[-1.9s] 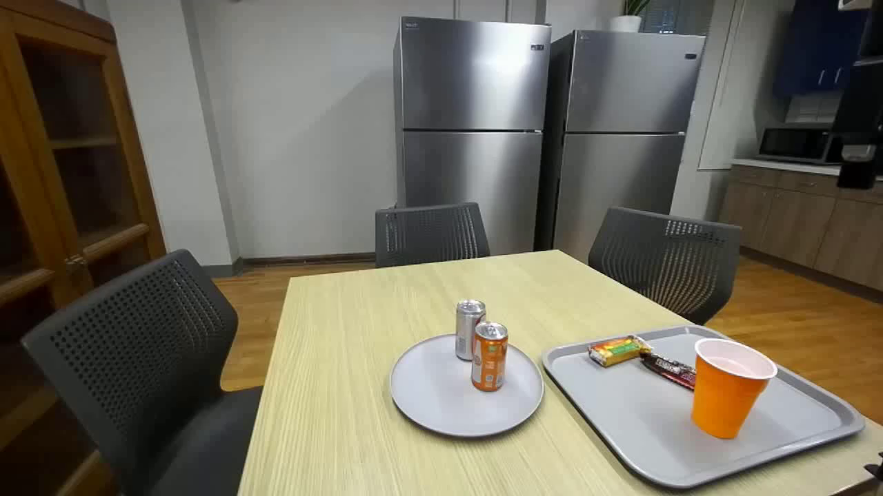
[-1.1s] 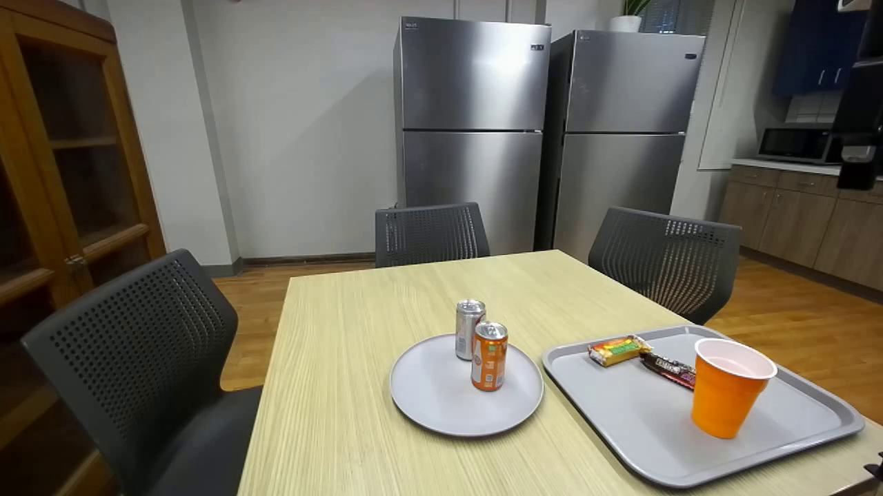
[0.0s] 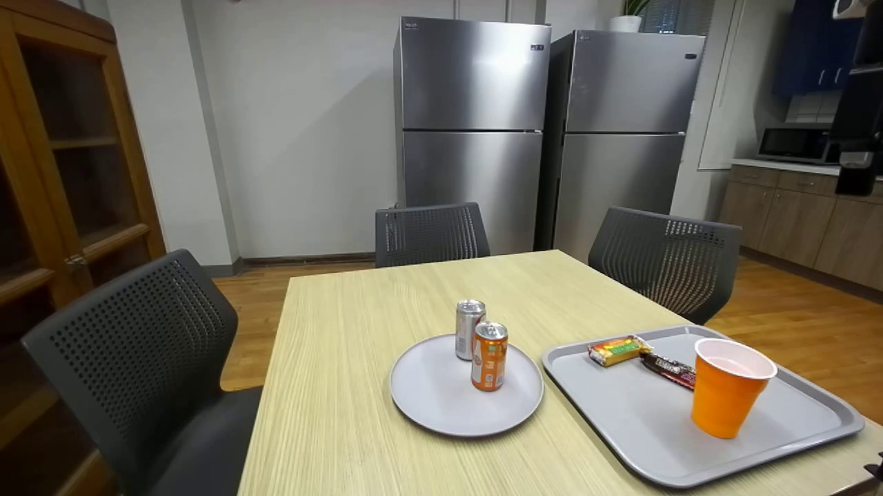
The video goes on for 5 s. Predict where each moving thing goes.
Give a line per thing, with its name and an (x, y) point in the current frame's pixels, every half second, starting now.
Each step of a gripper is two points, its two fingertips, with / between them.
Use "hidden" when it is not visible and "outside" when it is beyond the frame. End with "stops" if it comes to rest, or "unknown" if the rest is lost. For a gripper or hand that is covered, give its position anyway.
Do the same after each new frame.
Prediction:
gripper: outside/(856, 195) (855, 213)/(816, 222) (813, 234)/(774, 246) (777, 272)/(739, 287) (747, 318)/(710, 335) (734, 355)/(697, 373) (731, 363)/(694, 382) (728, 360)/(692, 380) (723, 363)/(688, 384) (716, 373)/(689, 390) (707, 387)/(700, 392)

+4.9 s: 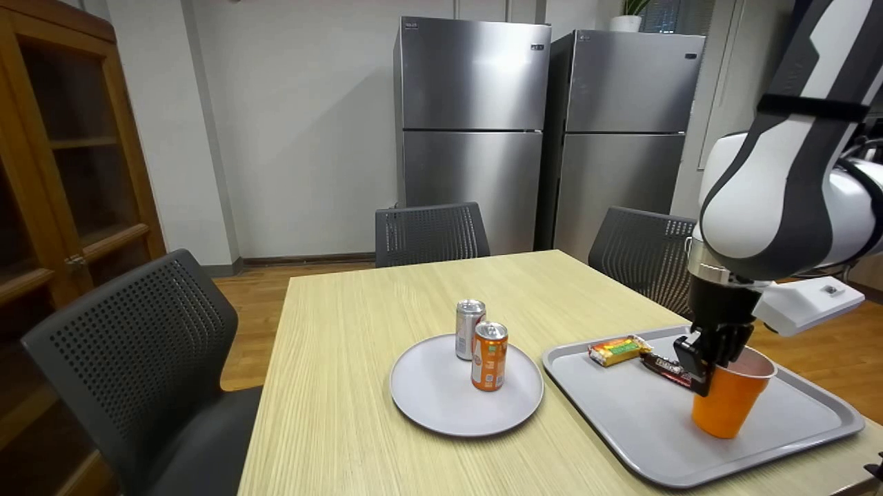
orange plastic cup: (731, 387) (730, 377) (700, 366) (667, 355) (632, 369) (596, 384) (578, 404) (576, 423) stops
gripper: (708, 386)/(698, 392) (708, 380)/(707, 380) (689, 362)/(688, 362) (648, 358)/(648, 358) (598, 366)/(597, 367) (562, 386)/(561, 387) (555, 414)/(555, 414) (555, 431)/(554, 432) (556, 432)/(547, 443) (561, 399)/(528, 432) (567, 360)/(523, 390)

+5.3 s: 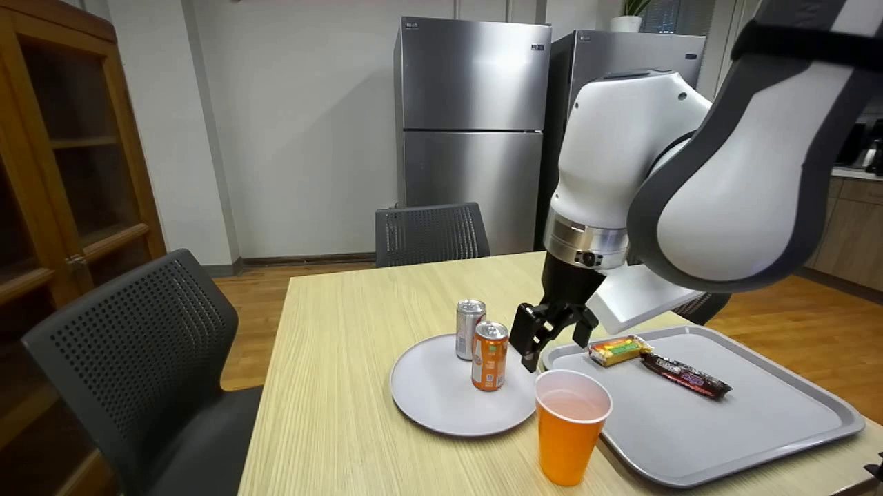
gripper: (575, 342)/(530, 367) (608, 331)/(561, 347) (656, 333)/(611, 350) (703, 331)/(665, 351) (715, 331)/(681, 351) (714, 331)/(680, 352) (705, 337)/(672, 356) (697, 340)/(666, 359) (686, 350)/(658, 369) (679, 358)/(652, 378) (671, 365)/(651, 380)

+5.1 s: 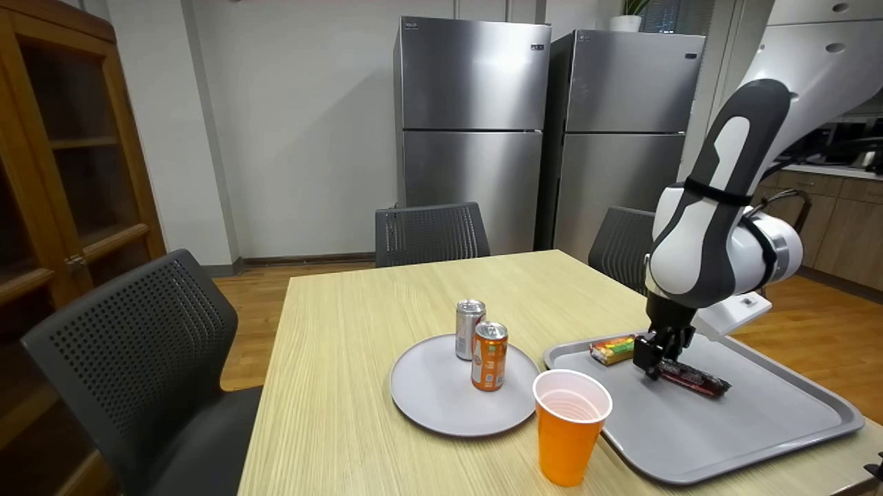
dark-wrapped candy bar: (686, 375) (687, 374) (685, 367) (678, 350) (668, 331) (659, 318) (651, 309) (642, 310) (632, 309) (624, 312) (618, 317)
gripper: (668, 367)/(652, 379) (666, 368)/(657, 374) (664, 362)/(656, 368) (657, 346)/(648, 352) (648, 326)/(640, 331) (641, 310)/(633, 315) (635, 306)/(626, 311) (628, 308)/(620, 312) (619, 306)/(611, 311) (611, 309)/(604, 314) (611, 308)/(599, 317)

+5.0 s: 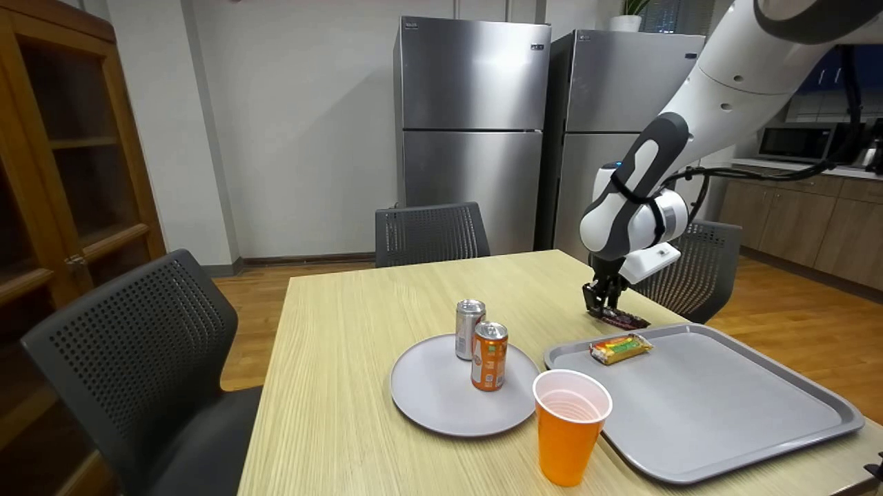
gripper: (611, 308)/(599, 317) (621, 285)/(598, 302) (635, 286)/(612, 303) (646, 294)/(624, 312) (646, 293)/(624, 311) (646, 293)/(624, 312) (647, 295)/(621, 312) (651, 305)/(616, 319) (651, 320)/(607, 325) (653, 332)/(605, 329) (652, 339)/(603, 332)

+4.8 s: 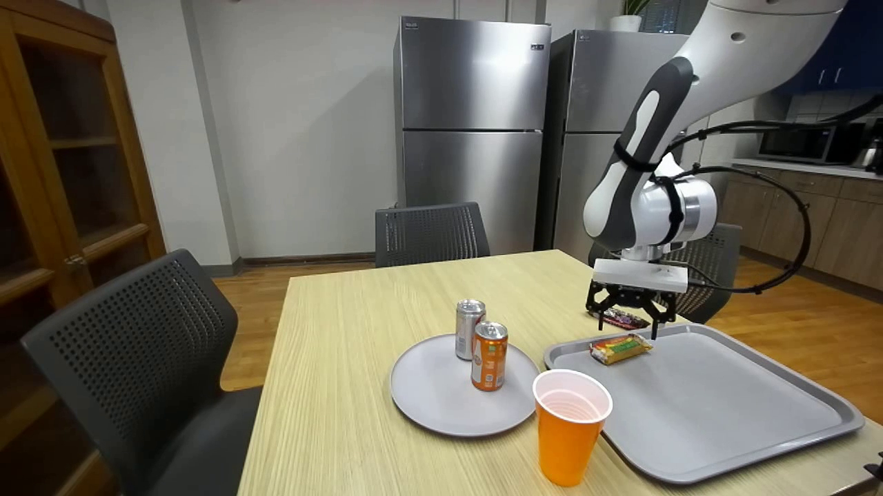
green and orange snack packet: (620, 349) (620, 349) (621, 350) (626, 352) (624, 340) (614, 313) (601, 300) (586, 301) (578, 305) (575, 312) (575, 320)
gripper: (652, 336)/(603, 329) (653, 346)/(604, 337) (656, 355)/(607, 346) (643, 358)/(618, 353) (638, 347)/(615, 343) (628, 318)/(606, 313) (611, 305)/(591, 301) (596, 303)/(577, 299) (588, 310)/(569, 307) (585, 317)/(567, 315) (586, 318)/(565, 315)

